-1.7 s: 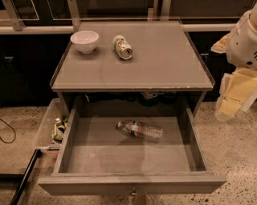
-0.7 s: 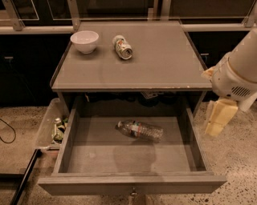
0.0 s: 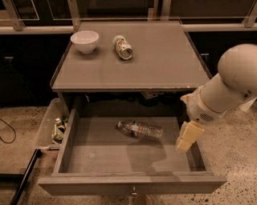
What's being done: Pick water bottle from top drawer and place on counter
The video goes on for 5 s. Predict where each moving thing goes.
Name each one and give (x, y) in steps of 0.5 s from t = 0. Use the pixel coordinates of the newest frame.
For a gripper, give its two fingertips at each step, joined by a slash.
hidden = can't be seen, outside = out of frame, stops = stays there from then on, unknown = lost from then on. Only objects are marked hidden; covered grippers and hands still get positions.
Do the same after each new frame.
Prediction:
robot gripper with yellow padded fingers: (180, 151)/(181, 99) (175, 154)/(177, 104) (170, 157)/(175, 109) (164, 157)/(170, 111) (153, 155)/(159, 109) (145, 154)/(151, 111) (141, 151)/(147, 114) (139, 145)/(144, 120) (138, 141)/(142, 124) (140, 137)/(142, 123) (144, 133)/(146, 118)

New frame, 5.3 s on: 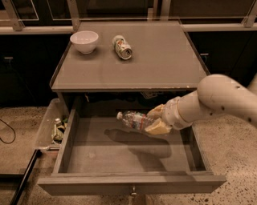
clear plastic water bottle: (144, 123) (155, 107) (165, 92) (166, 82) (166, 67) (166, 56) (163, 52) (159, 60) (157, 62) stops
robot gripper with yellow padded fingers: (146, 130)/(148, 115) (158, 115)/(159, 98) (168, 99)/(169, 81) (169, 89)/(170, 72) (171, 73)/(171, 58) (169, 63)/(171, 48) (166, 59)/(167, 45) (162, 65)/(162, 52) (159, 67)/(161, 54) (159, 68)/(160, 54) (162, 75)/(164, 49)

